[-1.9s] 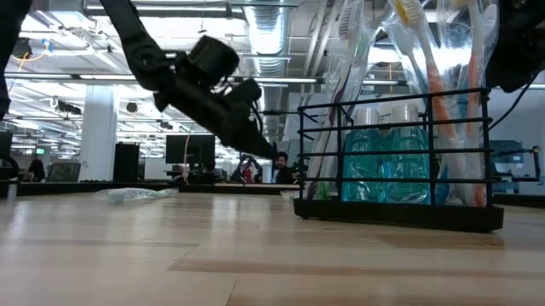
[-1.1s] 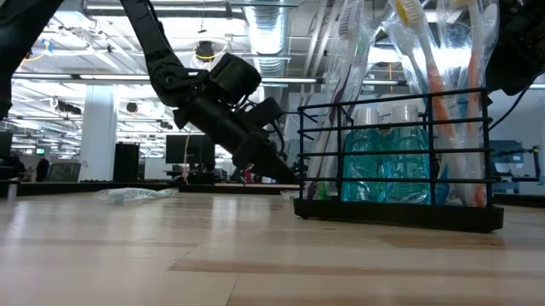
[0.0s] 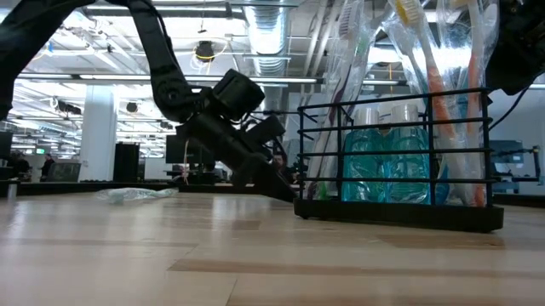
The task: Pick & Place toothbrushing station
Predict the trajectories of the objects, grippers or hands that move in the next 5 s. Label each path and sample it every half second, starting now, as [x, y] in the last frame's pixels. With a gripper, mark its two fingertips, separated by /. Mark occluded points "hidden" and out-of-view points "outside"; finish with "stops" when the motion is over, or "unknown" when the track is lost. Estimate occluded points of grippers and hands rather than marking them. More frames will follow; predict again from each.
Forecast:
clear plastic wrapper: [303, 196] [306, 196] [305, 183] [293, 118] [298, 104] [297, 112] [294, 121] [291, 128] [289, 136] [287, 149] [283, 183]
robot's left gripper: [295, 204]/[295, 207] [295, 202]/[295, 202] [295, 175]/[295, 175] [284, 97]/[284, 97] [283, 75]/[283, 75] [288, 96]/[288, 96] [287, 95]/[287, 95] [280, 106]/[280, 106] [275, 118]/[275, 118] [265, 136]/[265, 136] [259, 182]/[259, 182]
robot's right gripper: [436, 99]/[427, 108] [436, 99]/[428, 108] [437, 100]/[428, 109] [432, 100]/[424, 109] [423, 104]/[417, 111] [423, 103]/[417, 111] [457, 142]/[451, 149] [496, 182]/[488, 189] [494, 219]/[486, 223] [480, 216]/[473, 219] [468, 214]/[463, 215]

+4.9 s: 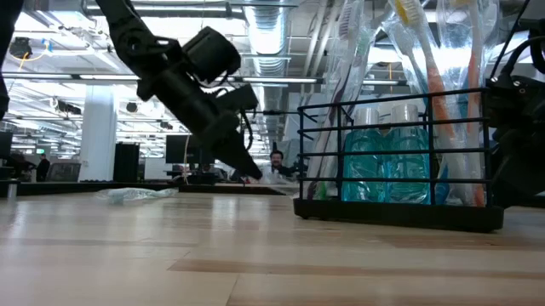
clear plastic wrapper: [284, 182] [283, 190] [286, 179] [286, 170] [279, 197] stops
green and white toothbrush: hidden hidden [296, 202] [295, 202] [295, 202] [295, 202] [295, 202] [295, 202] [291, 201] [282, 194] [273, 147]
robot's left gripper: [260, 177]/[260, 177] [262, 197]/[262, 197] [263, 195]/[263, 195] [273, 144]/[273, 144] [268, 146]/[272, 146] [277, 140]/[270, 141] [275, 169]/[270, 173] [271, 200]/[265, 206] [267, 211]/[264, 215] [264, 210]/[263, 210] [256, 154]/[256, 154]
robot's right gripper: [471, 213]/[465, 215] [451, 228]/[450, 227] [455, 225]/[455, 225] [446, 216]/[446, 216] [445, 215]/[445, 215] [444, 214]/[444, 214] [443, 214]/[443, 214] [443, 213]/[443, 213] [443, 213]/[443, 213] [443, 213]/[443, 213] [434, 208]/[434, 208]

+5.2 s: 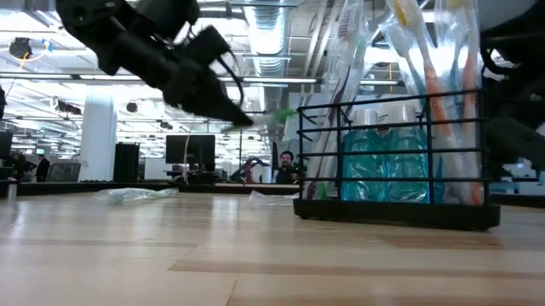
green and white toothbrush: [270, 118] [272, 80] [275, 41] [278, 3] [289, 2] [301, 1] [310, 0] [333, 3] [333, 3] [335, 4] [367, 13]
robot's left gripper: [253, 127]/[253, 127] [255, 71]/[255, 71] [263, 28]/[263, 27] [271, 14]/[271, 13] [301, 10]/[301, 9] outside outside [326, 7]/[326, 7] stops
robot's right gripper: [422, 199]/[422, 199] [401, 124]/[401, 124] [378, 37]/[378, 37] outside outside outside outside outside outside outside outside

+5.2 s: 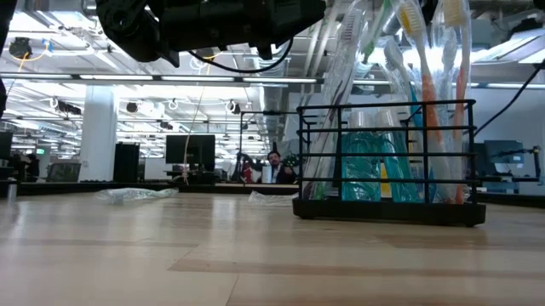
green and white toothbrush: [382, 17] hidden hidden hidden hidden [428, 13] [435, 35] [435, 70] [434, 107] [432, 135] [430, 141]
robot's left gripper: [325, 11]/[326, 5] [325, 12]/[326, 6] [325, 13]/[326, 7] [325, 13]/[326, 7] [325, 13]/[326, 7] [325, 14]/[326, 8] [325, 14]/[326, 8] [325, 17]/[327, 11] [326, 17]/[327, 12] [326, 18]/[327, 13] [326, 22]/[327, 16]
robot's right gripper: outside outside [406, 10]/[406, 11] [404, 29]/[404, 29] [402, 38]/[402, 39] [404, 17]/[404, 18] [418, 4]/[418, 4] [410, 33]/[410, 34] [427, 23]/[422, 29] [424, 25]/[419, 30] outside

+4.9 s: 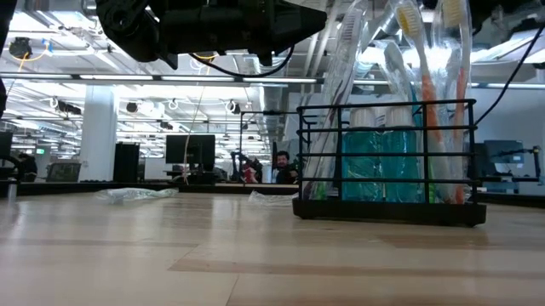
blue toothbrush in clear wrapper: hidden hidden hidden hidden hidden hidden hidden hidden hidden [292, 124] [293, 93]
robot's left gripper: [326, 22]/[327, 16] [318, 72]/[320, 68] [297, 125]/[299, 122] [300, 162]/[303, 160] [297, 178]/[303, 178] [298, 187]/[304, 187] [299, 206]/[306, 208] [299, 207]/[299, 207] [287, 167]/[287, 167] [284, 114]/[284, 114] [286, 95]/[286, 95]
robot's right gripper: [428, 1]/[423, 8] [415, 2]/[413, 7] [399, 28]/[399, 32] [398, 31]/[398, 34] [395, 42]/[395, 45] [394, 48]/[393, 50] stops

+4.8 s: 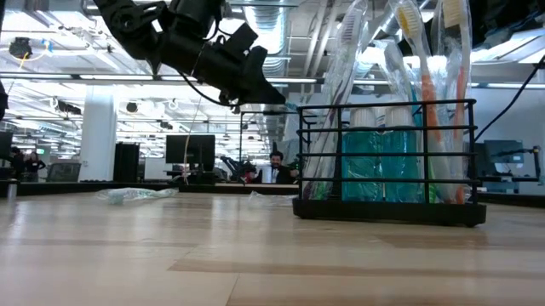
blue toothbrush in clear wrapper: [291, 106] [295, 74] [295, 32] [293, 16] [290, 3] [290, 2] hidden hidden hidden hidden hidden
robot's left gripper: [284, 101]/[284, 101] [283, 71]/[283, 71] [275, 29]/[275, 29] [276, 3]/[276, 3] outside outside outside outside outside stops
robot's right gripper: [395, 51]/[394, 54] [395, 51]/[394, 54] [393, 48]/[393, 50] [380, 28]/[380, 31] [354, 27]/[354, 28] [327, 7]/[327, 5] outside outside outside outside outside

